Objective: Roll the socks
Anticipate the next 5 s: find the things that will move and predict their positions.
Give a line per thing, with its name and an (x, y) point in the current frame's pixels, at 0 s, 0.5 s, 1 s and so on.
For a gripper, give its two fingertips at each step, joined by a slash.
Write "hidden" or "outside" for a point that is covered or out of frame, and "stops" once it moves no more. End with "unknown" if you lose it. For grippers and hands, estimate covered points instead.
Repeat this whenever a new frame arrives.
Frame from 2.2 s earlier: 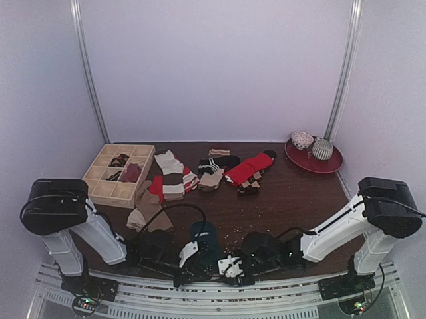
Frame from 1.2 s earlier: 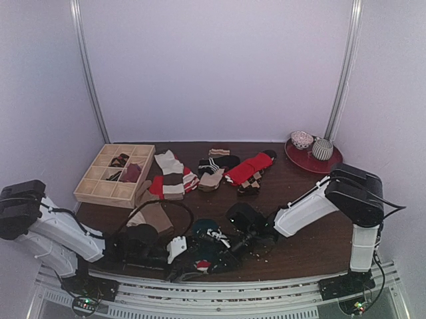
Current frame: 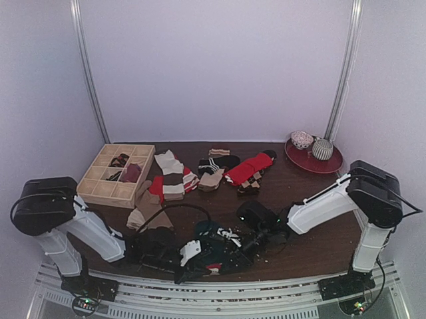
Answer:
dark teal sock: (209, 245) (206, 247) (203, 247) (203, 245) (204, 244) (205, 244) (206, 246) (204, 247) (199, 249) stops
left gripper: (211, 273)/(209, 270) (208, 274)/(207, 271) (204, 275)/(204, 272) (204, 271)/(202, 266) (202, 269)/(199, 262) (199, 272)/(195, 261) (203, 270)/(200, 264) (204, 270)/(203, 267) (201, 271)/(201, 268) (198, 273)/(198, 268) (194, 274)/(192, 263)
right gripper: (220, 272)/(219, 268) (223, 271)/(221, 265) (212, 278)/(211, 271) (213, 272)/(212, 267) (213, 268)/(211, 264) (210, 267)/(208, 263) (212, 268)/(210, 264) (214, 270)/(214, 265) (213, 274)/(214, 267) (207, 276)/(206, 269) (208, 270)/(206, 265)

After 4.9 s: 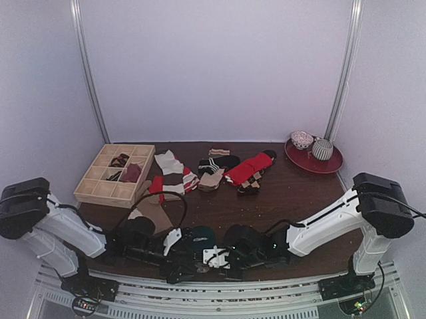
dark teal sock: (199, 247) (200, 249) (198, 253) (196, 253) (190, 253) (190, 252) (195, 251) (198, 253) (197, 255) (195, 255) (192, 255)
left gripper: (196, 275)/(196, 265) (191, 269)/(184, 256) (197, 270)/(192, 261) (197, 269)/(195, 265) (195, 271)/(194, 268) (192, 273)/(191, 267) (188, 274)/(186, 260) (188, 270)/(182, 256) (190, 271)/(187, 260) (193, 268)/(191, 263) (194, 269)/(192, 265)

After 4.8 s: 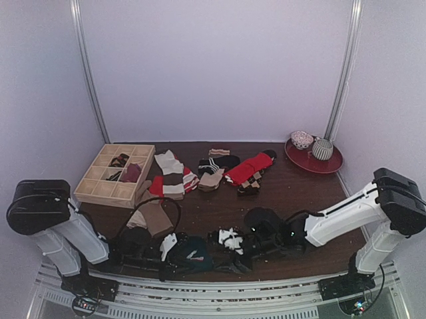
dark teal sock: (192, 255) (192, 255) (194, 254) (198, 254) (198, 254) (199, 256) (201, 258) (200, 257) (199, 257) (196, 254) (194, 253)
left gripper: (194, 269)/(192, 265) (194, 270)/(192, 266) (192, 276)/(192, 265) (191, 272)/(184, 258) (193, 273)/(186, 260) (193, 266)/(190, 260) (194, 266)/(192, 262) (195, 266)/(194, 263) (195, 267)/(194, 263) (192, 268)/(187, 257) (191, 270)/(183, 256)
right gripper: (214, 269)/(216, 263) (206, 275)/(205, 267) (204, 273)/(203, 267) (207, 264)/(205, 260) (206, 261)/(204, 257) (208, 264)/(206, 259) (208, 272)/(212, 263) (207, 272)/(207, 264) (204, 271)/(203, 266) (201, 265)/(200, 260) (199, 260)/(198, 255)

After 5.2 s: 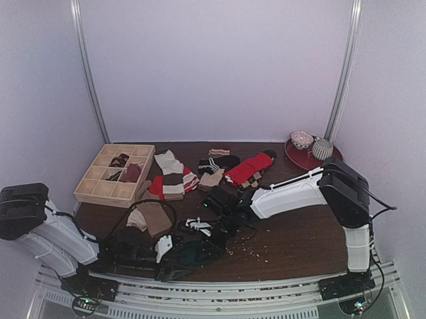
dark teal sock: (195, 253) (196, 253) (197, 254) (198, 254) (199, 253) (199, 253) (202, 251) stops
left gripper: (192, 272)/(184, 258) (193, 268)/(185, 257) (195, 270)/(186, 256) (195, 269)/(188, 255) (196, 267)/(189, 255) (196, 263)/(193, 258) (200, 260)/(198, 256) (206, 258)/(203, 254) (205, 258)/(203, 254) stops
right gripper: (198, 259)/(197, 254) (200, 261)/(198, 256) (200, 261)/(199, 256) (200, 261)/(199, 256) (200, 261)/(199, 256) (203, 260)/(201, 255) (213, 247)/(214, 242) (228, 224)/(234, 222) (220, 256)/(222, 249) (213, 265)/(213, 257) (208, 262)/(208, 255)

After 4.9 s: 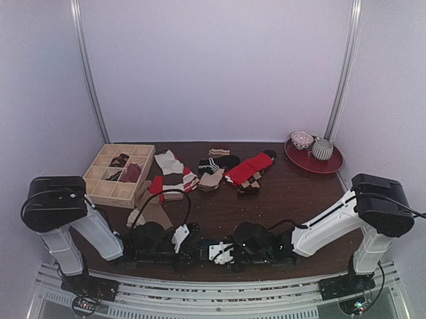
left gripper: (204, 258)/(203, 254) (193, 260)/(188, 251) (186, 255)/(179, 248) (183, 249)/(178, 244) (193, 252)/(186, 243) (201, 250)/(195, 238) (192, 252)/(187, 243) (190, 251)/(188, 245) (192, 251)/(190, 245) stops
right gripper: (209, 263)/(208, 257) (204, 255)/(204, 250) (200, 249)/(198, 245) stops

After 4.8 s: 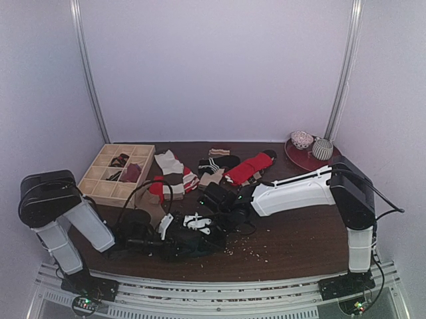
dark teal sock: (199, 247) (198, 247) (200, 241) (170, 194) (133, 156) (107, 146) (101, 150) (103, 155) (101, 157) (100, 159) (99, 159)
left gripper: (194, 251)/(191, 244) (194, 249)/(192, 244) (197, 242)/(196, 238) (168, 198)/(166, 194) (132, 164)/(130, 159) (108, 152)/(106, 147) (104, 154)/(102, 149) (106, 158)/(105, 153) (105, 159)/(104, 155) (104, 161)/(103, 157) (103, 163)/(103, 158)
right gripper: (200, 249)/(198, 245) (200, 250)/(198, 244) (214, 209)/(215, 204) (233, 210)/(235, 206) (244, 217)/(246, 213) (244, 220)/(246, 216) (241, 223)/(243, 219) (238, 227)/(240, 224) (236, 232)/(238, 228) stops

